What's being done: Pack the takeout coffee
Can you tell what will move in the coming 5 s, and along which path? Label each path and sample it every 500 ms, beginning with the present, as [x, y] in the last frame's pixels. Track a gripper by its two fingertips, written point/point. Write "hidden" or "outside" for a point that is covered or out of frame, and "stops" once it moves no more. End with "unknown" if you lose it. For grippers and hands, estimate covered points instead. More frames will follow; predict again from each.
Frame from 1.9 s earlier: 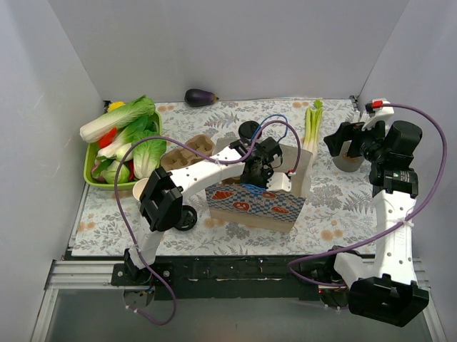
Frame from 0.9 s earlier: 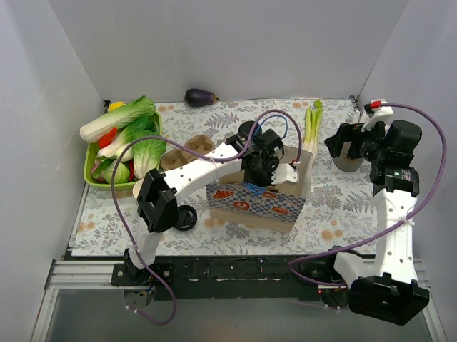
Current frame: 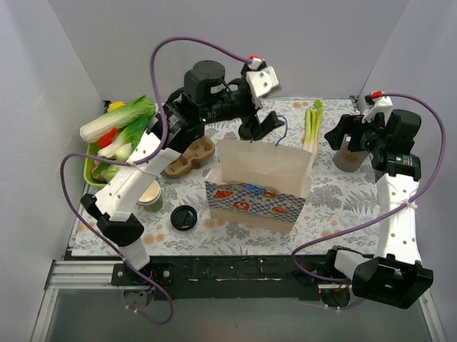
checkered paper bag with blue handles: [258, 186] [258, 186] [258, 186] [258, 186] [258, 186] [248, 184] [220, 180] [214, 180] stops
black plastic lid: [184, 217] [184, 217] [184, 217] [184, 217] [184, 217] [180, 219] [171, 222] stops
robot's left gripper: [270, 88]/[284, 121] [197, 93]/[219, 108] [185, 135]/[201, 144] [190, 126]/[209, 135] [221, 120]/[230, 138] [226, 132]/[236, 151] [194, 116]/[214, 136] [185, 110]/[208, 129] [178, 109]/[202, 128] [175, 112]/[199, 131] [176, 113]/[200, 132]
robot's right gripper: [327, 134]/[350, 132] [327, 134]/[350, 132] [325, 136]/[347, 134] [310, 141]/[325, 130] [319, 166]/[334, 162] [294, 193]/[298, 190] [261, 182]/[265, 178] [289, 147]/[296, 143] [258, 122]/[270, 110] [247, 132]/[259, 118] [248, 133]/[260, 119]

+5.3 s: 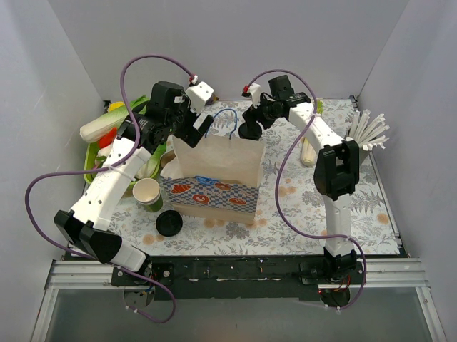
green coffee cup with black lid: [249, 133] [248, 135] [252, 137] [255, 140] [256, 139] [258, 135] [257, 136] [254, 135] [250, 132] [239, 130] [225, 127]
robot's left gripper: [176, 114]/[200, 133] [177, 116]/[200, 135] [179, 116]/[202, 135] [181, 118]/[204, 136] [181, 118]/[204, 137] [182, 122]/[203, 140] [181, 122]/[203, 141] [181, 122]/[202, 141] [179, 127]/[201, 146] stops
robot's right gripper: [248, 134]/[258, 121] [247, 135]/[255, 124] [256, 136]/[263, 128] [263, 143]/[269, 136] [263, 144]/[268, 137] [268, 143]/[271, 131] [272, 138]/[273, 128] [271, 149]/[272, 141] [267, 135]/[271, 120] [247, 140]/[250, 126] [243, 135]/[244, 133]

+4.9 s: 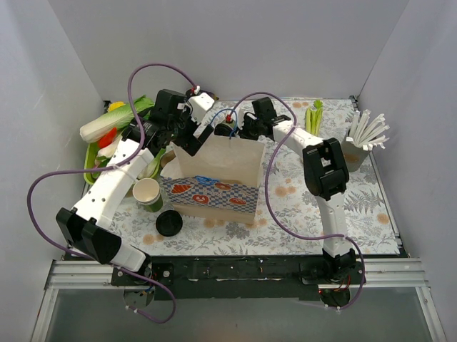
checkered paper bag with blue handles: [214, 180] [214, 180] [220, 179] [270, 170] [300, 164] stops
green coffee cup with black lid: [225, 128] [224, 125] [221, 123] hidden hidden [215, 125] [214, 128] [211, 126] [211, 125] [216, 130] [223, 142]
robot's left gripper: [177, 125]/[199, 144] [180, 126]/[201, 145] [202, 136]/[211, 147] [256, 144]/[256, 145] [277, 126]/[289, 142] [219, 91]/[239, 108] [220, 122]/[239, 131] [213, 102]/[234, 111] [196, 107]/[218, 110] [205, 116]/[225, 120] [217, 128]/[233, 135]
robot's right gripper: [242, 138]/[243, 134] [259, 129]/[259, 129] [280, 127]/[287, 115] [319, 104]/[330, 94] [338, 97]/[351, 90] [331, 102]/[343, 97] [327, 110]/[339, 105] [326, 114]/[338, 110] [325, 118]/[337, 114] [325, 121]/[337, 116] [324, 123]/[336, 119]

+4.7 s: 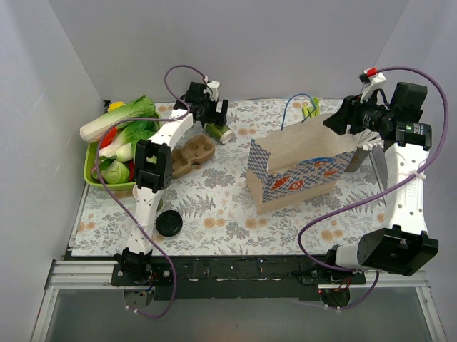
green coffee cup with black lid: [218, 132] [226, 147] [232, 159] [233, 159] [233, 161] [234, 161] [236, 159] [236, 155] [232, 151] [215, 166] [218, 166]
robot's left gripper: [208, 118]/[227, 123] [222, 134]/[236, 141] [233, 144]/[248, 153] [216, 136]/[238, 135] [221, 163]/[243, 156] [222, 167]/[243, 160] [225, 164]/[243, 159] [229, 165]/[245, 162] [220, 157]/[234, 165] [206, 160]/[214, 180] [209, 156]/[216, 177]
robot's right gripper: [325, 121]/[337, 117] [323, 125]/[335, 121] [322, 128]/[334, 125] [321, 129]/[333, 126] [320, 129]/[333, 126] [320, 130]/[333, 126] [320, 130]/[333, 126] [320, 131]/[332, 128] [309, 115]/[321, 100] [253, 155]/[253, 126] [233, 182]/[227, 152]

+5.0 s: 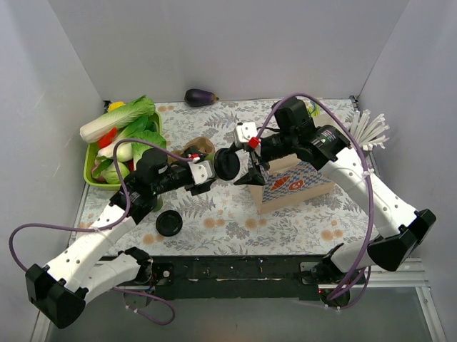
checkered paper bag with blue handles: [300, 163] [300, 163] [300, 163] [300, 163] [300, 163] [300, 163] [300, 163] [300, 163] [300, 165] [279, 166] [268, 162]
green coffee cup with black lid: [218, 166] [222, 165] [223, 165] [223, 165] [223, 165] [229, 158] [255, 109] [306, 81] [322, 86] [321, 101] [312, 122]
robot's left gripper: [209, 157]/[217, 177] [213, 157]/[220, 178] [215, 159]/[221, 180] [215, 160]/[222, 180] [215, 160]/[222, 180] [211, 151]/[223, 178] [205, 136]/[222, 163] [263, 114]/[273, 132] [276, 136]/[278, 139] [254, 137]/[255, 138] [247, 130]/[247, 131]
robot's right gripper: [233, 182]/[227, 152] [237, 180]/[233, 149] [236, 176]/[233, 145] [234, 179]/[230, 149] [234, 175]/[232, 151] [239, 169]/[238, 144] [260, 122]/[271, 100] [310, 88]/[332, 73] [328, 90]/[353, 76] [326, 116]/[350, 98] [317, 135]/[336, 114]

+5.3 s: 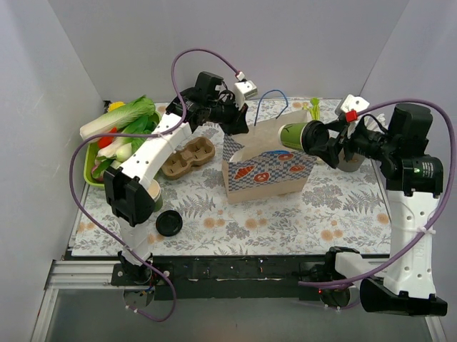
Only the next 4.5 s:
checkered paper bag with blue handles: [268, 157] [269, 157] [270, 162] [272, 171] [272, 182] [273, 190] [271, 185] [272, 188] [271, 185] [270, 175]
green coffee cup with black lid: [303, 137] [290, 142] [279, 155] [269, 176] hidden hidden hidden hidden hidden hidden
brown cardboard cup carrier: hidden [259, 170] [259, 175] [258, 184] [258, 186] [258, 188] [258, 186] stops
robot's left gripper: [249, 131]/[249, 131] [250, 128]/[251, 129] [249, 135]/[250, 136] [248, 145]/[249, 146] [239, 141]/[247, 161] [229, 123]/[244, 147] [228, 127]/[244, 148] [223, 126]/[240, 145] [221, 125]/[239, 143] [219, 125]/[236, 142]
robot's right gripper: [311, 147]/[325, 126] [304, 143]/[314, 121] [283, 163]/[285, 138] [277, 180]/[275, 156] [284, 198]/[279, 174] [287, 203]/[282, 180] [283, 193]/[279, 171] [287, 195]/[284, 173] [283, 191]/[280, 170] [281, 192]/[278, 171]

